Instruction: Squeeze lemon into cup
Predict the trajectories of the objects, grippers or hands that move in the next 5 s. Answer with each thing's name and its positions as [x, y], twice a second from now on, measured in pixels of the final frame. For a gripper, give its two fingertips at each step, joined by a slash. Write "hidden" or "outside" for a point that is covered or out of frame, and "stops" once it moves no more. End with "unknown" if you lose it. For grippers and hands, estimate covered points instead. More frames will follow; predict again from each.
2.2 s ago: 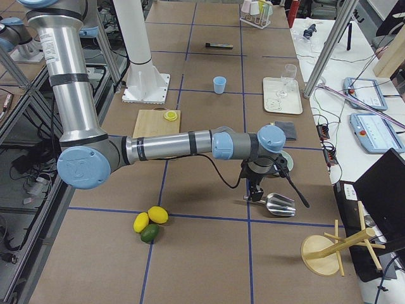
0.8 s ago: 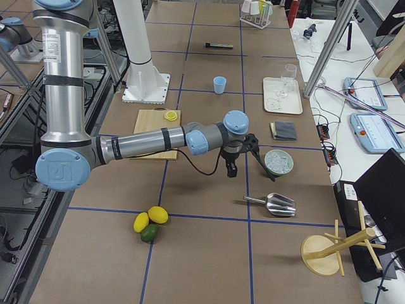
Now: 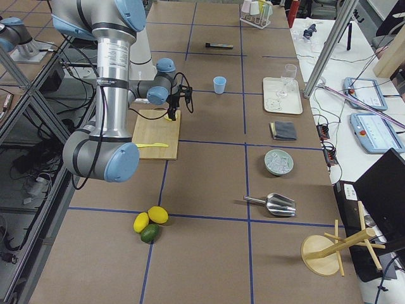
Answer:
yellow lemon slice: [171, 115] [171, 115] [171, 115] [171, 115] [171, 115] [171, 115] [172, 115] [173, 115] [174, 113] [175, 112] [181, 104]
robot's right gripper: [178, 108]/[175, 120] [171, 106]/[166, 118] [171, 108]/[167, 119] [171, 110]/[166, 121] [170, 111]/[166, 122] [171, 112]/[166, 122] [171, 113]/[168, 121] [171, 112]/[168, 119] [173, 112]/[171, 117] [173, 109]/[171, 114] [177, 102]/[175, 107]

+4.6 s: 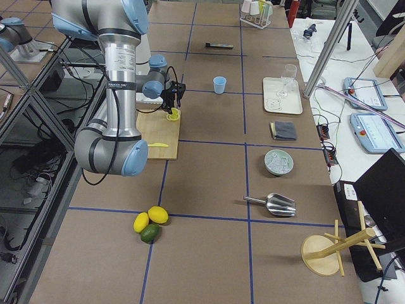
yellow lemon slice: [175, 111] [182, 102] [193, 93] [207, 84] [221, 74] [223, 74] [222, 76] [221, 78] hidden hidden hidden
robot's left gripper: outside outside outside outside outside outside outside outside outside outside [230, 18]/[228, 23]
robot's right gripper: [173, 109]/[171, 113] [178, 101]/[177, 105] [191, 89]/[189, 92] [206, 79]/[204, 83] [220, 72]/[218, 75] [223, 73]/[221, 77] [221, 76]/[219, 80] [220, 76]/[217, 82] [221, 73]/[215, 82] [219, 77]/[214, 88] [219, 92]/[215, 104]

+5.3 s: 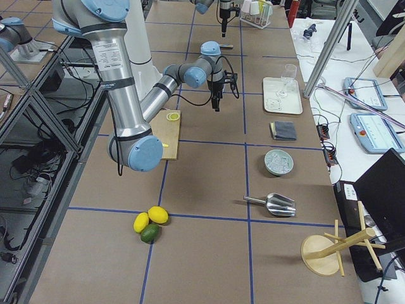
metal muddler with black tip: [219, 46] [219, 46] [219, 46] [219, 46] [222, 44] [227, 42] [233, 45] [238, 48] [235, 54] [232, 57] [230, 62]
robot's left gripper: [225, 31]/[224, 36] [224, 38]/[224, 43] [226, 41]/[225, 47] [224, 46]/[223, 49] [225, 45]/[225, 47] [235, 41]/[234, 43] [242, 42]/[240, 44] [243, 47]/[241, 49] [238, 50]/[236, 52] [236, 56]/[235, 58] [234, 60]/[232, 62]
robot's right gripper: [220, 99]/[217, 111] [220, 103]/[218, 115] [219, 103]/[217, 115] [219, 103]/[217, 115] [219, 103]/[217, 116] [219, 102]/[217, 115] [221, 102]/[219, 115] [225, 106]/[222, 119] [227, 113]/[226, 127] stops

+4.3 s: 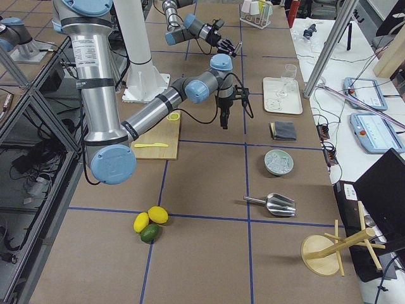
metal muddler with black tip: [233, 56] [231, 60] [229, 65] [227, 69] hidden hidden hidden [227, 55] [233, 45] [239, 36] [238, 34]
robot's left gripper: [238, 53]/[236, 55] [235, 58]/[233, 61] [233, 62]/[231, 65] [232, 67]/[231, 69] [231, 70]/[229, 72] [230, 71]/[228, 73] [229, 65]/[227, 68] [231, 48]/[229, 51] [241, 38]/[239, 41] [247, 30]/[246, 33] [238, 33]/[237, 36]

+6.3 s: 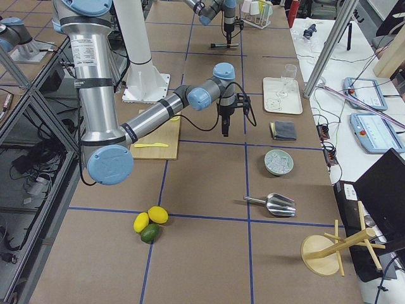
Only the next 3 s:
robot's left gripper: [228, 45]/[229, 47] [229, 45]/[229, 47] [230, 39]/[230, 45] [242, 12]/[240, 18] outside outside outside
robot's right gripper: [227, 122]/[226, 136] [227, 122]/[226, 136] [227, 122]/[226, 136] [229, 131]/[230, 145] [236, 169]/[238, 188] [236, 182]/[237, 203] [235, 182]/[236, 203]

